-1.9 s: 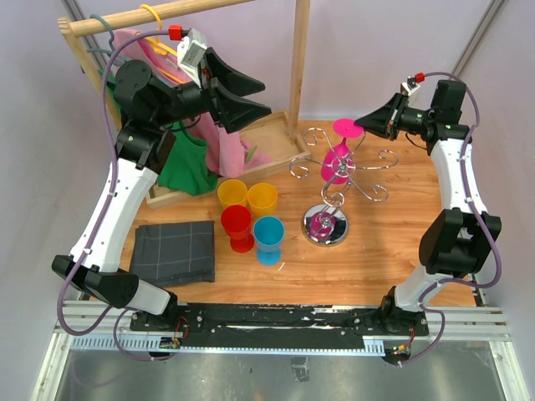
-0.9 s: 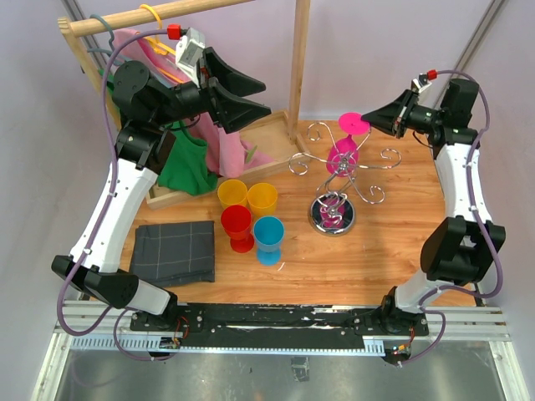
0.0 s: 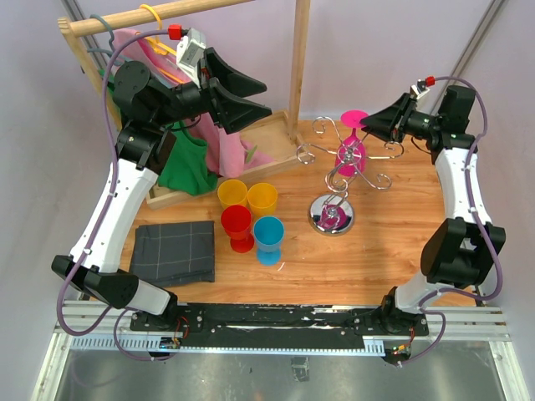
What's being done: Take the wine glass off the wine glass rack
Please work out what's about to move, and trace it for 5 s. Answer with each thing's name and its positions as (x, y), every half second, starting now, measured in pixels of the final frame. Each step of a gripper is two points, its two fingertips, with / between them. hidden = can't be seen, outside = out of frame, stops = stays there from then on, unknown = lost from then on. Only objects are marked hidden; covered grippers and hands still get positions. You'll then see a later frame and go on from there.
robot's right gripper: (361, 121)/(362, 127) (360, 119)/(362, 130) (370, 112)/(371, 124) (372, 107)/(374, 117) (373, 106)/(374, 112) (373, 106)/(374, 112) (372, 107)/(373, 112) (370, 108)/(370, 112) (369, 110)/(369, 112) (368, 113)/(368, 114) (368, 114)/(368, 114)

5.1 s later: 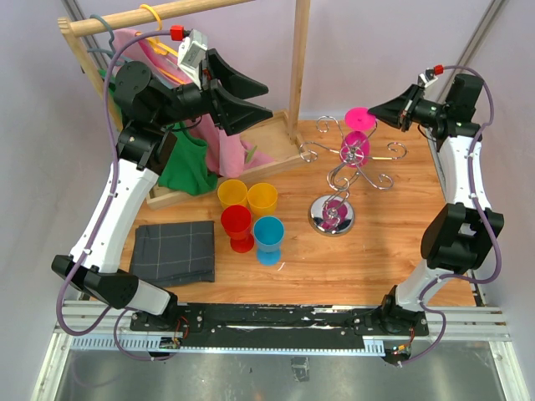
pink wine glass: (357, 138) (358, 136) (363, 137) (366, 138) (366, 140) (363, 142) (351, 138) (345, 125) (356, 91) (371, 55) (346, 78)
robot's right gripper: (369, 111)/(369, 112) (371, 109)/(371, 110) (378, 110)/(378, 110) (381, 110)/(381, 111) (381, 113)/(381, 114) (381, 117)/(381, 117) (364, 109)/(364, 110) (361, 97)/(361, 97) (380, 66)/(380, 66) (408, 27)/(407, 28) (382, 65)/(381, 65)

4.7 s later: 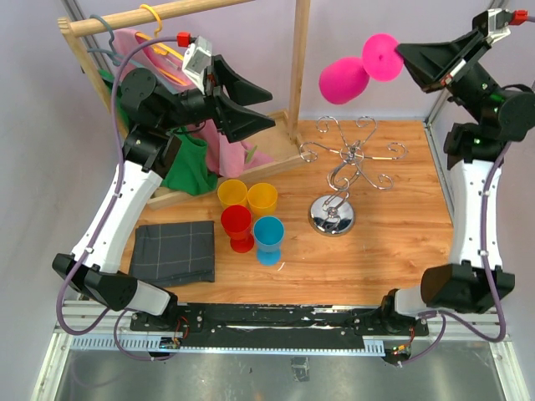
pink wine glass: (359, 70) (334, 85) (316, 95) (307, 96) (298, 98) (291, 98) (285, 102) (259, 121) (233, 152) (222, 181) (234, 199)
robot's left gripper: (271, 96)/(275, 120) (275, 104)/(276, 125) (276, 102)/(274, 124) (276, 100)/(272, 122) (275, 105)/(272, 117) (270, 117)/(270, 118) (268, 123)/(268, 124) (249, 137)/(250, 138) (215, 175)/(215, 176) (203, 204)/(203, 205) (215, 212)/(215, 213)
robot's right gripper: (399, 45)/(399, 45) (367, 70)/(366, 70) (360, 75)/(360, 75) (359, 76)/(358, 76) (350, 80)/(350, 80) (344, 73)/(344, 73) (365, 71)/(343, 73) (400, 74)/(392, 76) (387, 90)/(389, 96) (382, 100)/(389, 109) (381, 102)/(389, 113)

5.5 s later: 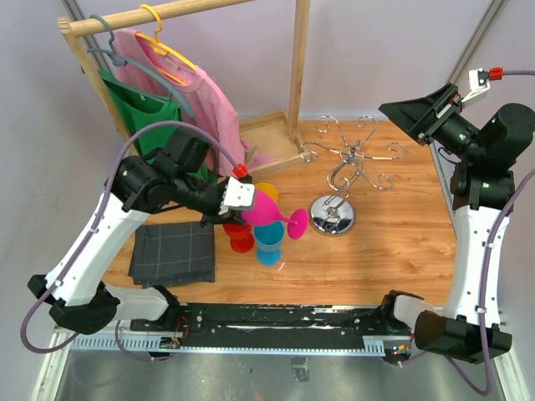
pink wine glass: (269, 212) (306, 233) (309, 234) (310, 242) (307, 245) (306, 248) (305, 252) stops
robot's left gripper: (247, 223)/(247, 224) (286, 237)/(285, 238) (288, 243)/(288, 244) (293, 253)/(292, 254) (293, 255)/(293, 256) (296, 260)/(295, 261) (296, 260)/(296, 261) (298, 253)/(294, 266) (303, 242)/(296, 270) (304, 236)/(297, 269) (307, 231)/(301, 265)
robot's right gripper: (383, 105)/(391, 115) (385, 107)/(395, 117) (388, 109)/(398, 121) (389, 109)/(399, 121) (389, 111)/(399, 123) stops

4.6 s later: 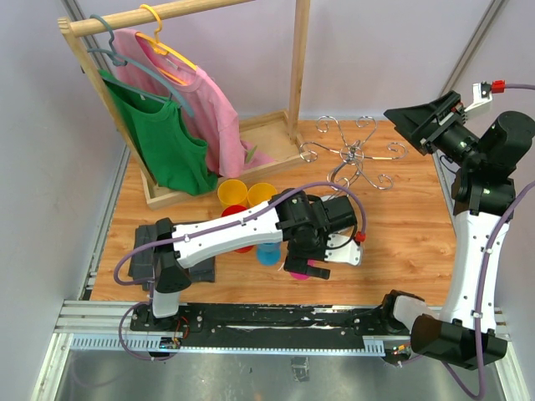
chrome wine glass rack: (343, 180) (343, 180) (343, 180) (343, 180) (343, 180) (344, 180) (345, 180) (349, 177) (353, 173) (360, 169) (376, 161)
robot's left gripper: (304, 235)/(297, 269) (306, 230)/(301, 265) (312, 218)/(308, 255) (302, 178)/(310, 216) (273, 158)/(288, 192) (269, 158)/(284, 191) stops
robot's right gripper: (388, 111)/(397, 125) (387, 116)/(400, 128) (386, 122)/(404, 132) (354, 133)/(379, 137) (347, 141)/(366, 141) (354, 145)/(367, 146) (355, 148)/(363, 148) (363, 146)/(364, 146) (369, 143)/(370, 143) (379, 135)/(380, 135) (400, 124)/(401, 124)

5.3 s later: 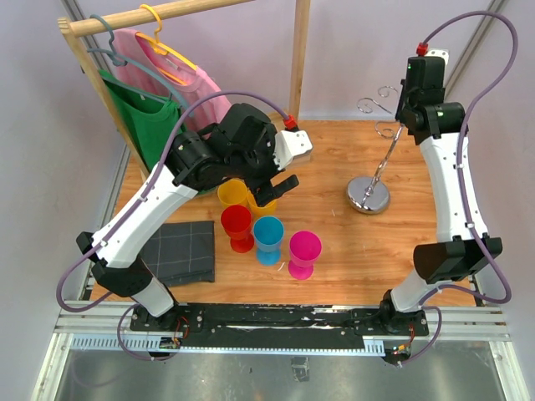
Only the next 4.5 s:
robot's left gripper: (267, 161)/(282, 194) (267, 160)/(281, 194) (267, 160)/(281, 194) (267, 160)/(281, 194) (246, 140)/(267, 169) (226, 128)/(250, 157) (211, 128)/(236, 160) (208, 127)/(233, 160) (210, 128)/(235, 161) (213, 129)/(237, 162)
robot's right gripper: (413, 112)/(414, 113) (412, 114)/(413, 114) (404, 124)/(408, 125) (397, 131)/(422, 135) (390, 106)/(419, 109) (291, 93)/(315, 87) (264, 108)/(286, 102) (252, 131)/(272, 124) (248, 143)/(267, 139) (248, 145)/(268, 145)

